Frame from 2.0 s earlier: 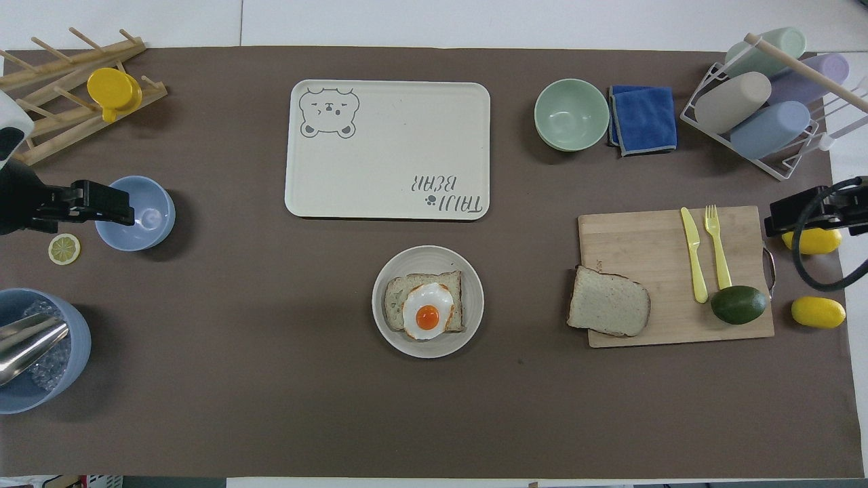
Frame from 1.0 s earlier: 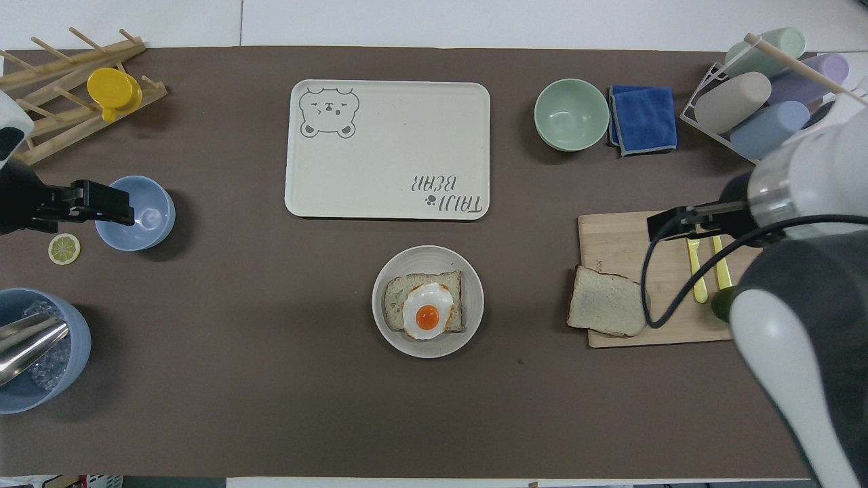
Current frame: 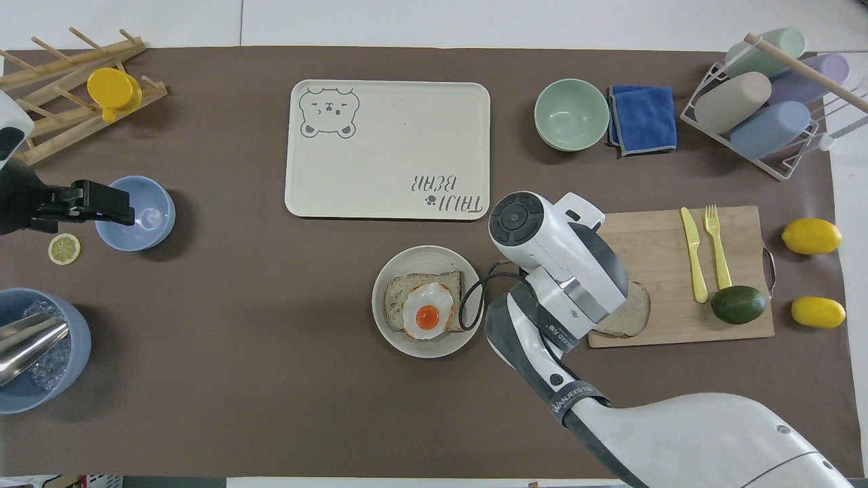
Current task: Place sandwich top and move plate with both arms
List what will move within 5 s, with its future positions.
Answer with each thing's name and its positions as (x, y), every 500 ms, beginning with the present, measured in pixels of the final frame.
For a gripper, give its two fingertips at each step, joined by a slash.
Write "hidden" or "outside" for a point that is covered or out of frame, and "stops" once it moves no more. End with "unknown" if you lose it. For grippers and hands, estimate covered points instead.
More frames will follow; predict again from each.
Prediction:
plain bread slice: (608, 302) (608, 302) (609, 303) (576, 303) (451, 300) (437, 297) stops
robot's left gripper: (125, 214)/(53, 222) (125, 214)/(53, 222) (125, 214)/(53, 222) (125, 214)/(53, 222) (125, 214)/(53, 222) (125, 214)/(53, 222) (128, 215)/(55, 222) (208, 234)/(144, 240) (340, 276)/(290, 280) (380, 292)/(338, 298) (384, 299)/(353, 302)
robot's right gripper: (597, 271)/(548, 275) (614, 281)/(566, 287) (613, 290)/(571, 296) (582, 298)/(570, 299) (448, 298)/(443, 299) (421, 299)/(415, 300) (452, 271)/(408, 279) (653, 228)/(583, 229) (781, 242)/(704, 245) (803, 235)/(726, 239) (817, 233)/(741, 240)

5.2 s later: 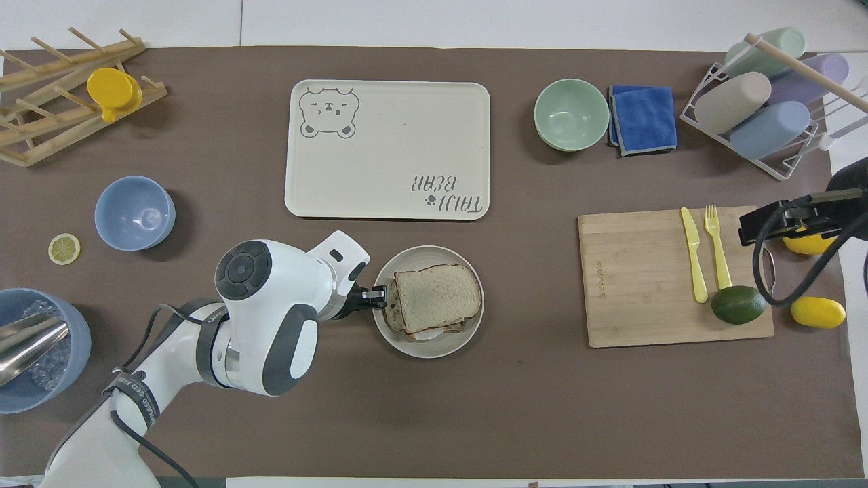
plain bread slice: (437, 297) (426, 272) (414, 240) (379, 152) (381, 129) stops
round white plate: (427, 301) (418, 279) (407, 251) (375, 166) (378, 143) (384, 150) stops
bread slice with egg topping: (425, 302) (415, 281) (403, 254) (371, 168) (376, 147) (384, 153) stops
fried egg: (427, 310) (418, 291) (407, 265) (378, 180) (381, 156) (388, 161) stops
robot's left gripper: (383, 299)/(357, 302) (378, 301)/(376, 301) (354, 257)/(352, 257) (320, 174)/(318, 175) (327, 151)/(326, 151) (335, 149)/(322, 153) (289, 119)/(247, 136) (165, 142)/(105, 156) (95, 215)/(16, 226) (115, 227)/(42, 238) (100, 215)/(23, 226)

